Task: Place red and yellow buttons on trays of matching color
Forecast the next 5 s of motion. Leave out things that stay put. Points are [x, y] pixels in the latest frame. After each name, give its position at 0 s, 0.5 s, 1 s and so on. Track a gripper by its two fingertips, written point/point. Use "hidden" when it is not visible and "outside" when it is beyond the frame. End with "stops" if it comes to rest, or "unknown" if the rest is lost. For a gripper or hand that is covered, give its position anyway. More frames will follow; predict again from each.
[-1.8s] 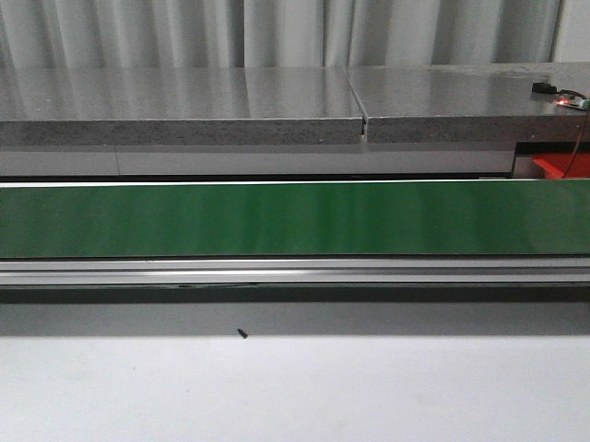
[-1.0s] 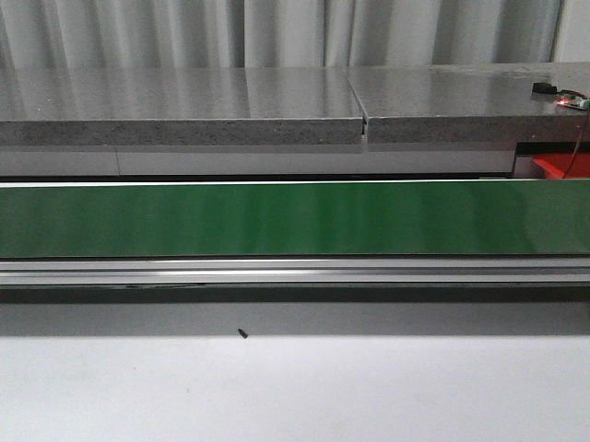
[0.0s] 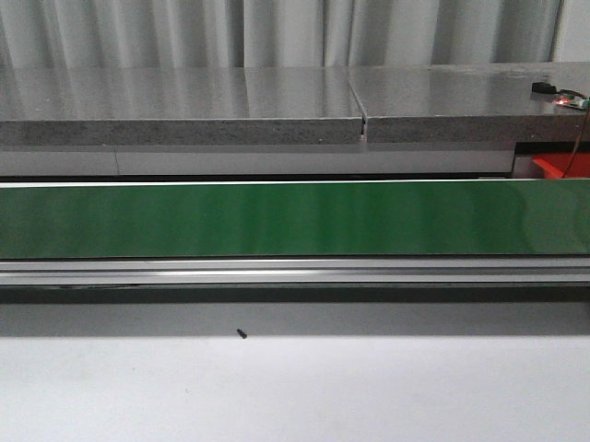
red mushroom push button: hidden hidden hidden hidden hidden [1, 223] [5, 207] [23, 201] [52, 201] [86, 200] [115, 200]

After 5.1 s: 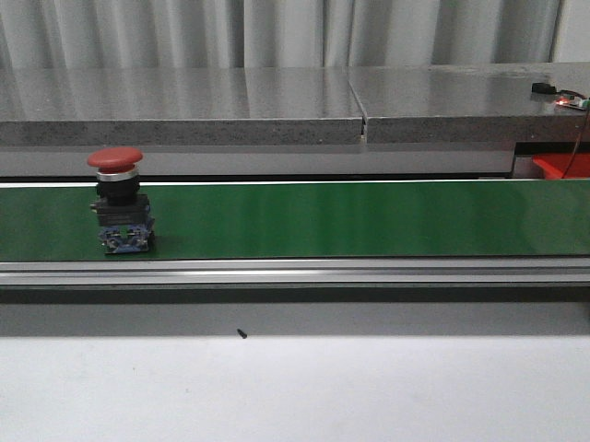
red mushroom push button: [121, 200] [155, 200] [188, 200] [224, 200] [260, 199] [295, 199] [328, 199] [360, 198] [393, 197] [417, 162] hidden
red mushroom push button: hidden hidden hidden hidden [2, 226] [9, 206] [36, 205] [64, 204] [95, 203] [129, 203] [161, 202]
robot's right gripper: outside outside outside outside outside outside [553, 32]/outside [424, 123]/[481, 113] [374, 173]/[423, 158] [386, 163]/[414, 153] [551, 45]/[583, 42]

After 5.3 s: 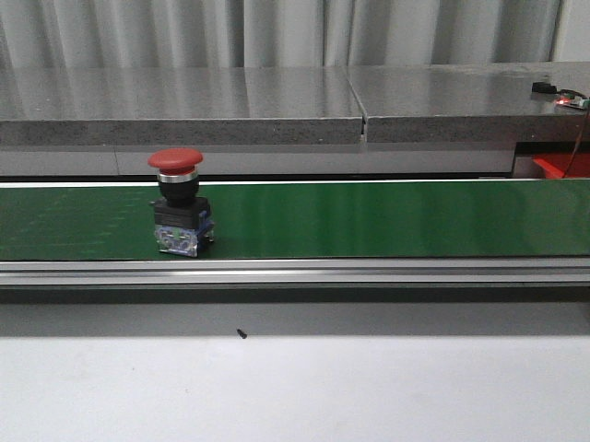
red mushroom push button: [181, 202] [212, 202] [242, 202] [274, 201] [306, 201] [338, 201] [372, 200] [402, 200] [430, 198] [452, 168] [480, 71]
robot's right gripper: outside outside outside outside outside outside [579, 136]/outside [505, 149]/[549, 149] [438, 166]/[481, 168] [439, 157]/[466, 158] [513, 30]/[542, 34]

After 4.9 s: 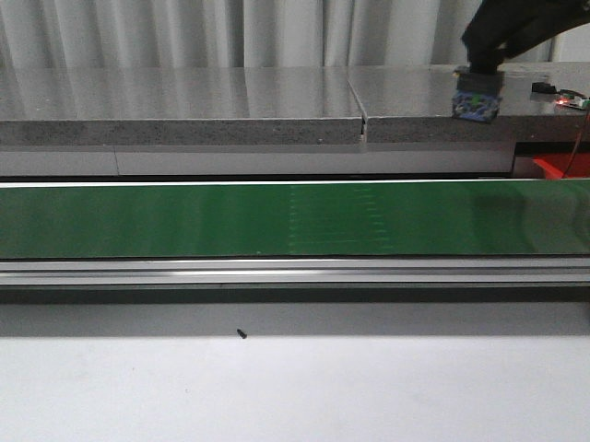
robot's right gripper: [486, 44]/[514, 48] outside outside outside outside outside outside outside outside outside outside

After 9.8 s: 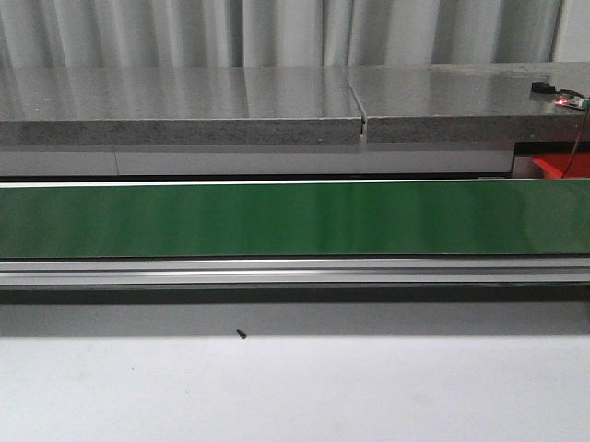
red mushroom push button: hidden hidden hidden hidden hidden hidden hidden hidden hidden [2, 203] [9, 189]

